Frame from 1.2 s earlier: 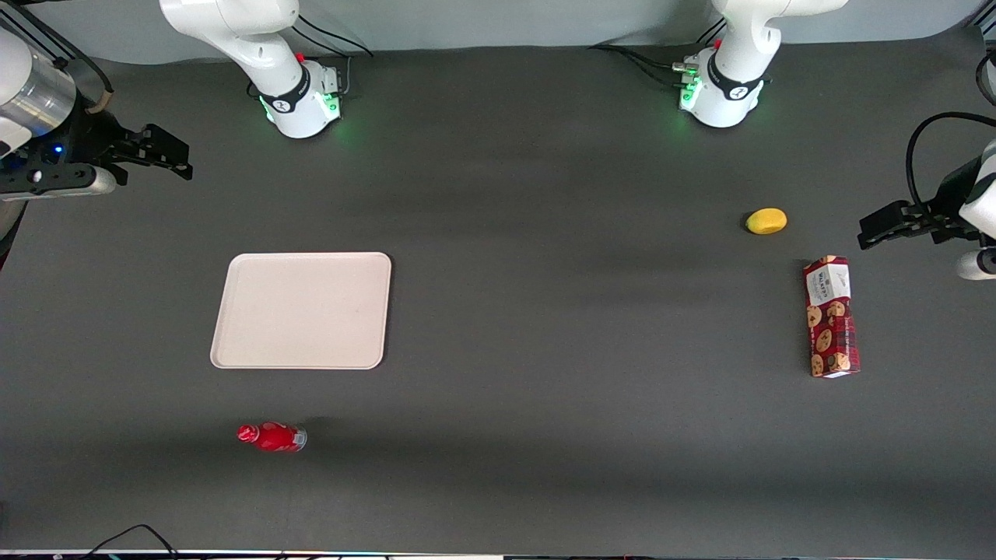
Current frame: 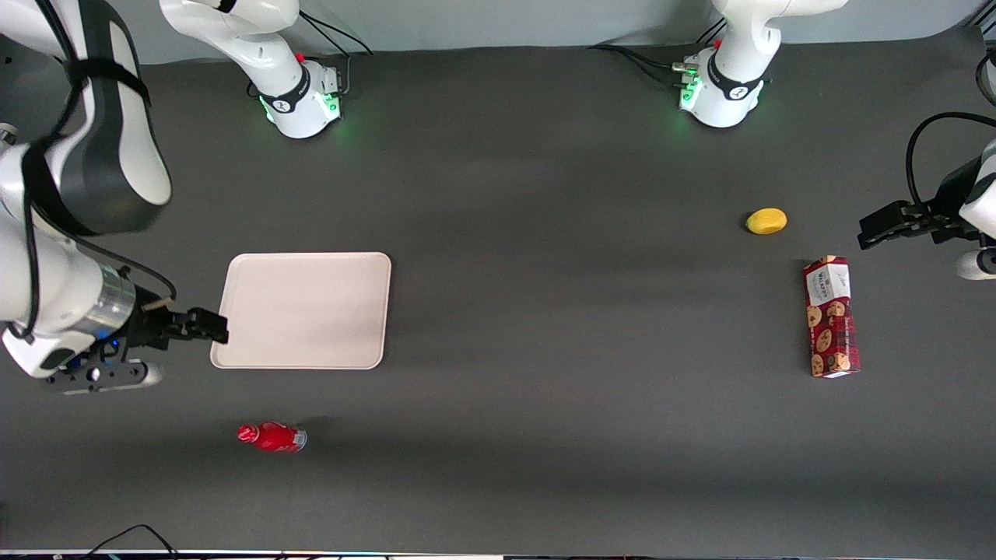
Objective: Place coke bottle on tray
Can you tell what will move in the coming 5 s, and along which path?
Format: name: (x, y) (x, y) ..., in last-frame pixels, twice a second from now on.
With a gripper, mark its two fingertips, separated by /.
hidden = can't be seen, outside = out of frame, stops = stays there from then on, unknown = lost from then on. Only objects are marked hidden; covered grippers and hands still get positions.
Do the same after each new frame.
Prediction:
red coke bottle: (274, 437) (274, 437) (274, 437) (274, 437) (274, 437) (274, 437) (274, 437) (274, 437) (247, 394) (205, 318) (190, 282)
gripper: (171, 344)/(226, 339) (189, 406)/(242, 399) (225, 445)/(274, 438) (235, 450)/(269, 445) (247, 449)/(259, 447) (244, 447)/(261, 445) (234, 447)/(269, 442) (244, 443)/(259, 441) (230, 412)/(246, 409) (151, 331)/(171, 328) (139, 277)/(159, 275)

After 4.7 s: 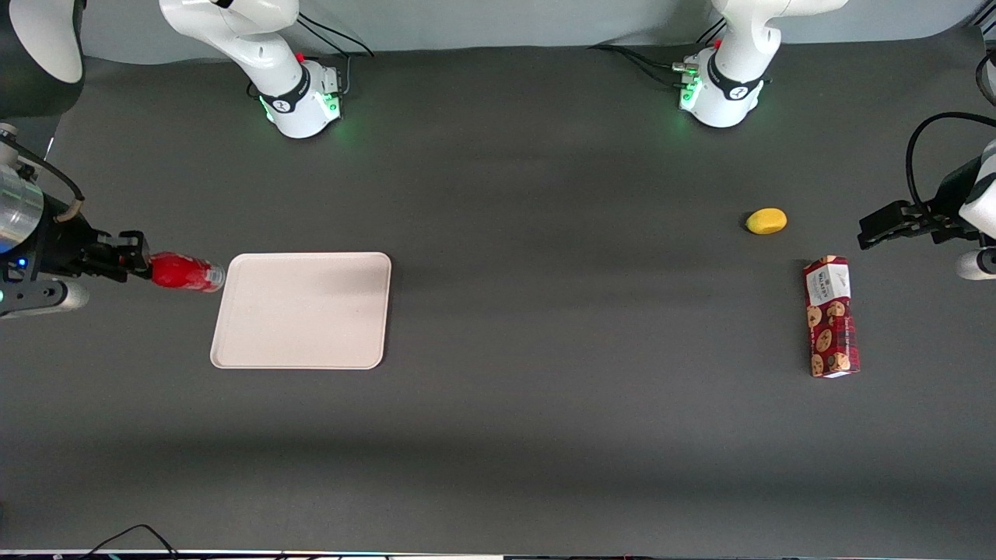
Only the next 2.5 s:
red coke bottle: (180, 271) (199, 292) (226, 299) (237, 300) stops
gripper: (130, 276)/(151, 274) (159, 297)/(177, 295) (192, 303)/(207, 301) (205, 302)/(219, 301) (190, 304)/(224, 300) (126, 267)/(182, 261)

